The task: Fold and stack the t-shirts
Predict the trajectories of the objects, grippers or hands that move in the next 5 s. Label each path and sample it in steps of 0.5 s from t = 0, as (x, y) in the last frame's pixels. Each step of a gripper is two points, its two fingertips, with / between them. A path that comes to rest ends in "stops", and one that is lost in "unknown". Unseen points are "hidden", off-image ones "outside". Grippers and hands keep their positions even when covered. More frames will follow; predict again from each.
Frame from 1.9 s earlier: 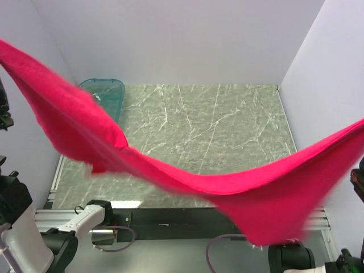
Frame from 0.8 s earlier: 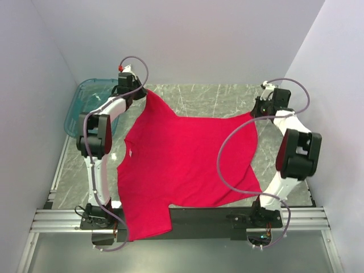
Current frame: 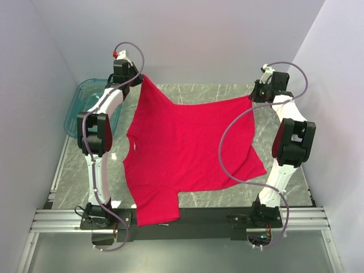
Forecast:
red t-shirt: (187, 150) (185, 117) (171, 153) (185, 169) (185, 165) (186, 160) (186, 158) (186, 159) stops
robot's left gripper: (144, 77)/(144, 77) (104, 51)/(104, 51) (20, 44)/(20, 44) (129, 72)/(129, 72) (150, 94)/(150, 94) (149, 82)/(149, 82) (146, 85)/(146, 85) (144, 93)/(144, 93) (140, 97)/(140, 97) (138, 102)/(138, 102) (138, 105)/(138, 105)
robot's right gripper: (249, 97)/(249, 97) (279, 86)/(279, 86) (340, 97)/(340, 97) (262, 113)/(262, 113) (249, 113)/(249, 113) (250, 105)/(250, 105) (252, 107)/(252, 107) (254, 111)/(254, 111) (257, 115)/(257, 115) (255, 114)/(255, 114) (254, 114)/(254, 114)

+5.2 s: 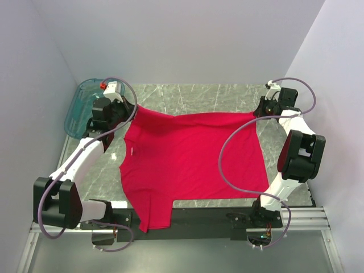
robot's left gripper: (138, 107)/(138, 107) (137, 111)/(137, 111) (137, 114)/(137, 114) (138, 115)/(138, 115) (138, 117)/(138, 117) (138, 121)/(138, 121) stops
robot's right gripper: (254, 114)/(254, 114) (253, 116)/(253, 116) (253, 118)/(253, 118) (253, 118)/(253, 118) (256, 129)/(267, 129) (255, 129)/(266, 128) (252, 122)/(259, 124) (251, 126)/(256, 127) (253, 126)/(253, 126) (254, 126)/(254, 126) (254, 132)/(254, 132)

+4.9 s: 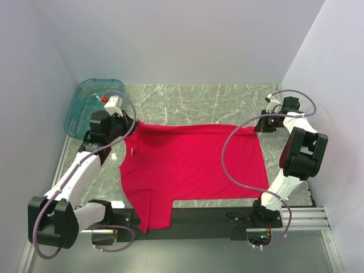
robot's left gripper: (139, 123)/(139, 123) (139, 123)/(139, 123) (139, 122)/(139, 122) (139, 130)/(139, 130) (137, 139)/(141, 139) (115, 132)/(132, 132) (112, 135)/(129, 134) stops
robot's right gripper: (254, 131)/(254, 131) (258, 146)/(264, 145) (248, 137)/(254, 136) (243, 139)/(248, 138) (239, 140)/(243, 139) (208, 149)/(211, 142) (192, 137)/(195, 130) (189, 138)/(192, 131) (189, 134)/(191, 130) (190, 133)/(190, 133) (192, 137)/(192, 137)

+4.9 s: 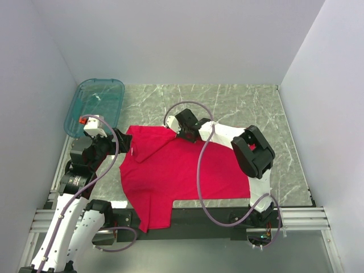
robot's left gripper: (114, 135)/(131, 135) (114, 135)/(131, 135) (114, 135)/(131, 135) (115, 135)/(133, 135) (138, 147)/(150, 144) (148, 139)/(158, 138) (153, 141)/(154, 141) (163, 147)/(163, 147) (159, 152)/(172, 157) (133, 142)/(151, 145) (131, 141)/(150, 144)
robot's right gripper: (191, 136)/(191, 136) (191, 137)/(191, 137) (191, 137)/(191, 137) (193, 144)/(194, 140) (205, 142)/(207, 138) (211, 139)/(213, 135) (213, 137)/(215, 134) (216, 136)/(218, 133) (220, 134)/(222, 131) (250, 135)/(254, 134) (252, 145)/(256, 146)

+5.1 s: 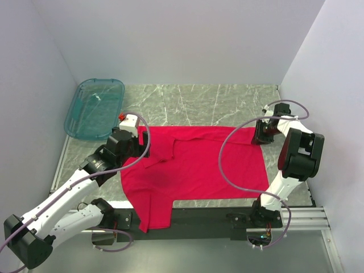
robot's left gripper: (131, 141)/(150, 144) (131, 141)/(150, 144) (131, 141)/(150, 144) (131, 141)/(150, 144) (131, 141)/(150, 144) (129, 139)/(146, 136) (134, 137)/(146, 132) (135, 134)/(143, 131) (134, 133)/(141, 130) (134, 119)/(146, 116) (151, 135)/(151, 135)
robot's right gripper: (252, 143)/(255, 144) (252, 144)/(254, 145) (255, 143)/(255, 143) (259, 138)/(259, 138) (259, 138)/(264, 139) (254, 131)/(263, 129) (242, 136)/(249, 133) (242, 136)/(249, 133) (242, 136)/(249, 133) (241, 140)/(245, 139) (241, 139)/(241, 139)

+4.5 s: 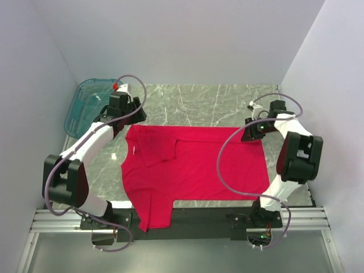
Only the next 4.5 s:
red t-shirt: (189, 168) (190, 166) (190, 163) (189, 153) (189, 150) (189, 148) (190, 146) (195, 143) stops
robot's left gripper: (136, 118)/(146, 116) (151, 135)/(151, 135) (154, 127)/(154, 127) (158, 111)/(158, 111) (156, 107)/(162, 104) (122, 86)/(138, 84) (116, 123)/(133, 121) (119, 129)/(134, 127) (135, 168)/(143, 161) (147, 193)/(154, 187)
robot's right gripper: (241, 140)/(244, 140) (241, 138)/(241, 138) (243, 130)/(243, 130) (242, 111)/(242, 111) (237, 110)/(241, 109) (234, 154)/(237, 152) (239, 146)/(242, 145) (242, 130)/(246, 128) (242, 130)/(248, 125) (227, 162)/(233, 149)

